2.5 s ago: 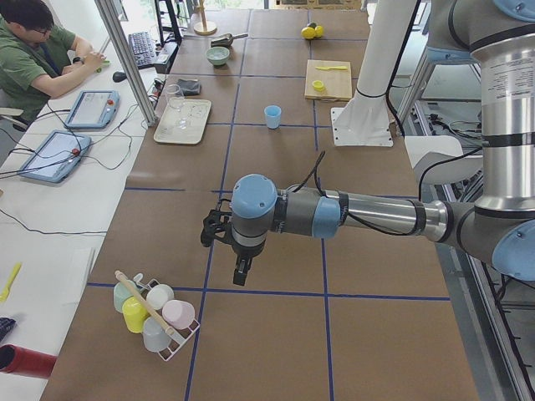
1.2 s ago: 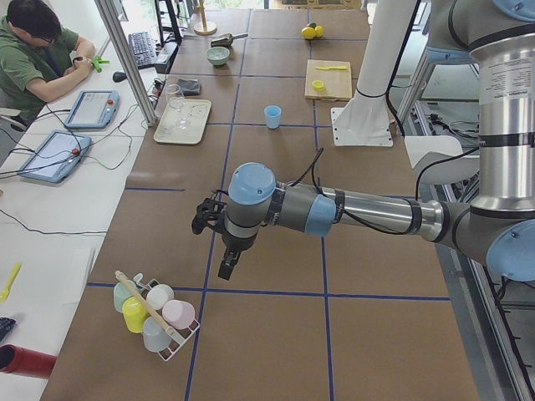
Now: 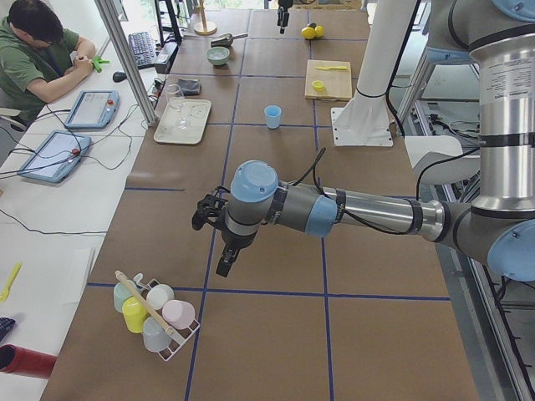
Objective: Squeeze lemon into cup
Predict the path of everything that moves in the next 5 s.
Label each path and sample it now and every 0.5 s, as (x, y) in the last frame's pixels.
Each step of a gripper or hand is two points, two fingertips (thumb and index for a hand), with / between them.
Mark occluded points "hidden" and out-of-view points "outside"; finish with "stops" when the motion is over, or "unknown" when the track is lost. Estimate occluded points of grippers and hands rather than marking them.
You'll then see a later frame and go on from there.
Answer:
hand on the left: (85, 58)/(91, 61) (85, 58)/(91, 61) (85, 58)/(91, 61) (85, 58)/(91, 61) (85, 58)/(91, 62) (85, 58)/(91, 62) (86, 58)/(92, 62) (78, 50)/(85, 55) (66, 38)/(74, 45) (56, 29)/(64, 37) (50, 31)/(60, 40)
robot's right gripper: (281, 34)/(278, 27) (299, 58)/(297, 49) (314, 73)/(313, 64) (318, 84)/(317, 75) (318, 87)/(317, 77) stops

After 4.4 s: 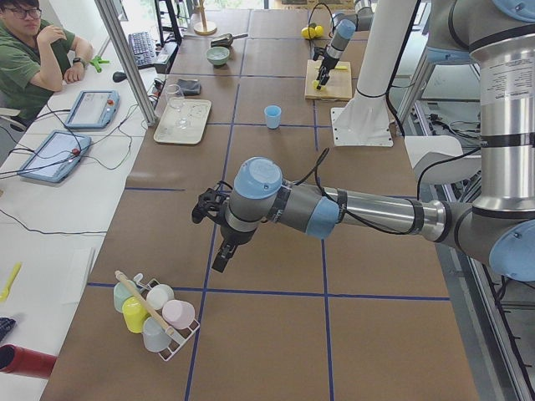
yellow lemon slice: (317, 84) (316, 79) (312, 76) (306, 75) (299, 77) (285, 85) (270, 94) hidden hidden hidden hidden
robot's left gripper: (219, 267)/(234, 240) (219, 267)/(234, 240) (219, 267)/(234, 240) (219, 267)/(234, 240) (219, 267)/(234, 240) (219, 267)/(234, 240) (220, 268)/(235, 241) (220, 268)/(235, 241) (220, 268)/(235, 241) (219, 267)/(234, 240) (204, 249)/(224, 226)
robot's right gripper: (318, 88)/(317, 82) (317, 86)/(317, 82) (313, 81)/(313, 80) (308, 83)/(308, 81) (301, 82)/(301, 80) (282, 88)/(283, 86) (268, 102)/(268, 100) (270, 107)/(271, 104) (271, 109)/(272, 102) (272, 109)/(274, 97) (264, 92)/(264, 80)

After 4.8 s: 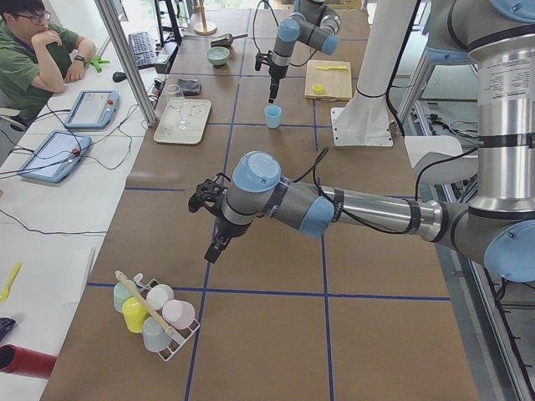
steel muddler with black tip: hidden hidden (256, 208) (256, 208) (256, 208) (256, 208) (256, 208) (256, 208) (256, 208) (256, 207) (251, 173)
robot's left gripper: (211, 258)/(228, 233) (191, 233)/(214, 214) (192, 206)/(214, 188) (209, 189)/(227, 171) (215, 188)/(228, 169) (215, 200)/(224, 184) (226, 211)/(234, 198) (234, 211)/(239, 199) (237, 213)/(241, 201) (239, 209)/(241, 204) (237, 188)/(240, 182)
robot's right gripper: (270, 102)/(271, 90) (252, 73)/(249, 62) (244, 45)/(240, 36) (256, 25)/(252, 16) (262, 18)/(260, 9) (266, 15)/(264, 7) (270, 13)/(268, 5) stops

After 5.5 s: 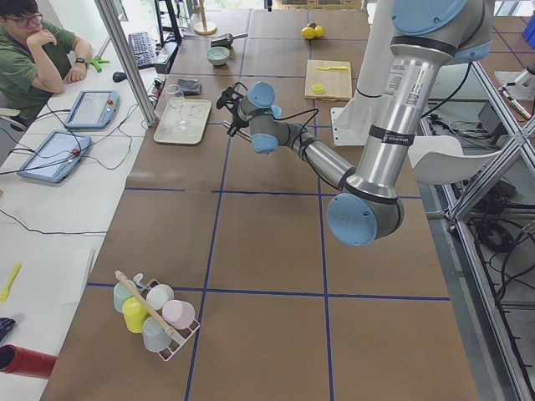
steel muddler with black tip: (246, 137) (252, 120) (259, 102) (266, 85) (267, 88) (269, 91) (270, 95) (270, 97) (266, 82) (253, 81) (245, 93)
robot's left gripper: (231, 134)/(235, 129) (233, 99)/(238, 94) (243, 76)/(249, 72) (258, 72)/(265, 70) (267, 71)/(273, 69) (265, 74)/(271, 72) (263, 85)/(269, 83) (264, 84)/(270, 82) (260, 69)/(265, 67) (243, 67)/(248, 65) (227, 78)/(233, 75)
robot's right gripper: (270, 12)/(268, 4) (270, 11)/(268, 2) (271, 6)/outside (277, 3)/outside stops

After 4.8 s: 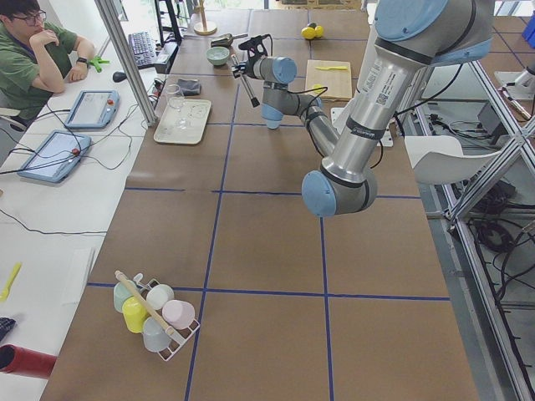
steel muddler with black tip: (245, 80) (246, 114) (247, 148) (248, 181) (252, 191) (255, 200) (258, 208) (258, 212) (258, 213) (258, 213) hidden
robot's left gripper: (234, 69)/(239, 66) (218, 103)/(223, 100) (222, 146)/(226, 142) (230, 185)/(232, 180) (229, 207)/(230, 202) (236, 211)/(237, 206) (241, 213)/(242, 209) (240, 215)/(242, 209) (234, 207)/(241, 193) (195, 220)/(212, 205) (204, 284)/(218, 256)

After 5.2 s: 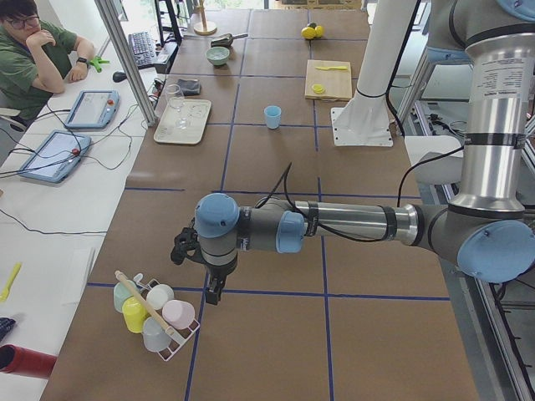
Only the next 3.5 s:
hand on the left: (43, 32)/(53, 43) (43, 32)/(53, 43) (43, 32)/(53, 43) (49, 34)/(59, 44) (74, 44)/(83, 47) (92, 52)/(100, 51) (97, 55)/(105, 56) (101, 57)/(110, 60)
hand on the right: (67, 77)/(69, 83) (67, 77)/(69, 83) (67, 77)/(69, 83) (67, 77)/(70, 83) (69, 77)/(71, 82) (71, 77)/(73, 82) (75, 76)/(77, 81) (79, 74)/(81, 80)
robot's left gripper: (217, 297)/(228, 267) (224, 297)/(235, 265) stops

